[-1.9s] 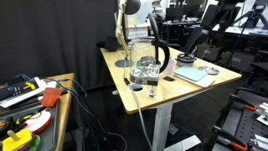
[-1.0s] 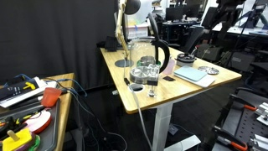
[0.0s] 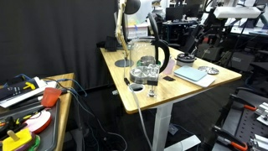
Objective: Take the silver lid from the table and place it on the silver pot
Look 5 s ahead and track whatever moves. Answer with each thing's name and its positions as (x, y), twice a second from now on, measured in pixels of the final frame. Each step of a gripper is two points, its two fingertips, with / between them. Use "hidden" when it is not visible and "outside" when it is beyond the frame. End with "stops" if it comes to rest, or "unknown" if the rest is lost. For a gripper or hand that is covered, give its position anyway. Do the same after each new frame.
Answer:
gripper: (214, 47)/(197, 46) (216, 50)/(198, 49) (217, 50)/(199, 48) (222, 54)/(206, 51) (222, 55)/(206, 51) (220, 57)/(206, 53) (220, 62)/(210, 57) (216, 66)/(209, 61) (215, 68)/(209, 64) (214, 70)/(208, 66) (214, 71)/(208, 67)

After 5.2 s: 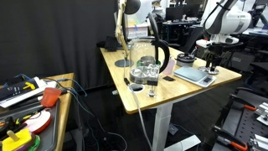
silver lid: (209, 70) (209, 69) (210, 69) (209, 66) (206, 57) (200, 52) (198, 50) (195, 50) (184, 51) (178, 48) (175, 48)
gripper: (212, 71)/(207, 68) (209, 71)/(208, 70) (209, 70)/(209, 70) (209, 65)/(209, 65) (205, 57)/(205, 57) (198, 51)/(198, 51) (198, 50)/(198, 50) (195, 50)/(194, 50) (183, 51)/(183, 51) (178, 48)/(177, 48) (168, 48)/(168, 48)

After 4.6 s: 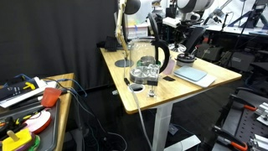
silver lid: (177, 48) (174, 48) (171, 49) (168, 49) (159, 50) (154, 51) (151, 52) (150, 53) (149, 55) (148, 58) (148, 58)
black hinged kettle lid: (154, 26) (154, 26) (154, 26) (154, 26) (153, 27) (148, 30) (146, 33) (145, 34) (146, 33) (148, 30) (149, 29)
gripper: (176, 48)/(176, 48) (167, 48)/(167, 48) (168, 48)/(168, 48) (167, 49)/(167, 48) (158, 49)/(158, 49) (153, 49)/(153, 49) (151, 52)/(151, 52) (149, 54)/(149, 54) (149, 55)/(149, 55) (149, 58)/(149, 58) (149, 58)/(148, 58)

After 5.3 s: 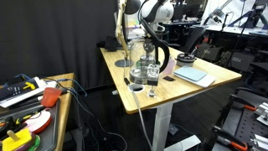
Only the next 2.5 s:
gripper: (148, 57)/(148, 57) (148, 58)/(148, 58) (149, 58)/(146, 56) (148, 50)/(141, 46) (157, 37)/(150, 32) (160, 37)/(152, 31)

